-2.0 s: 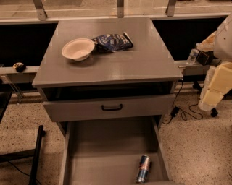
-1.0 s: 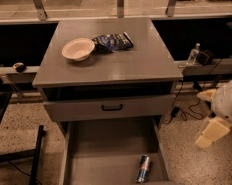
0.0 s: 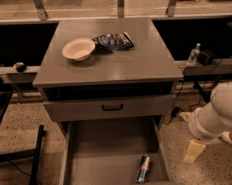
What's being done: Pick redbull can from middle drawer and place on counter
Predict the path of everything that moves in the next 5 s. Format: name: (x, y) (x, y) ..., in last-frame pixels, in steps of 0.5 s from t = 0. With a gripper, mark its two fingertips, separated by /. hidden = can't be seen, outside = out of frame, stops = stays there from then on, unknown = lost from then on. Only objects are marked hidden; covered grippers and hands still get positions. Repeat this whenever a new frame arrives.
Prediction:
robot gripper: (179, 114)/(187, 163) (168, 116)/(180, 163) (157, 117)/(172, 162) (148, 120)/(166, 163) (144, 124)/(163, 165) (137, 130)/(158, 169) (125, 139)/(149, 174) (124, 142)/(151, 173) (124, 146)/(154, 173) (125, 152)/(154, 173) (128, 162)/(150, 176)

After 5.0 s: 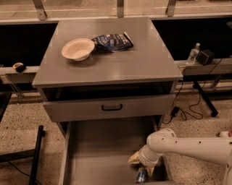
redbull can: (144, 169) (141, 169) (141, 165) (142, 157) (144, 150) (146, 150) (149, 139) (154, 117) (162, 107) (153, 104) (136, 95)
robot gripper: (128, 162)/(150, 176) (131, 166)/(147, 175) (133, 162)/(145, 170) (135, 155)/(144, 163) (136, 147)/(144, 156) (139, 147)/(145, 156) (141, 136)/(148, 146) (147, 115)/(153, 124) (156, 103)/(160, 113) (146, 101)/(152, 110) (129, 92)/(136, 102)

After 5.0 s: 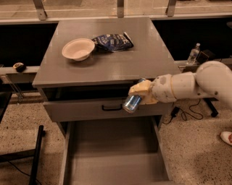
redbull can: (136, 95) (136, 95) (136, 94) (139, 82) (138, 73) (134, 67) (133, 64) (131, 64) (129, 62) (126, 59) (121, 55)
robot gripper: (129, 92)/(136, 102) (128, 92)/(136, 101) (129, 90)/(136, 100) (131, 78)/(137, 89) (130, 69)/(137, 81) (128, 60)/(134, 73) (126, 57)/(133, 70) (125, 56)/(132, 70) (123, 51)/(132, 70) (121, 43)/(132, 70) (120, 37)/(134, 70)

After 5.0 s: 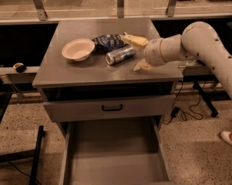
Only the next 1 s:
robot gripper: (120, 37)/(134, 70) (119, 30)/(137, 67) (120, 18)/(142, 58)

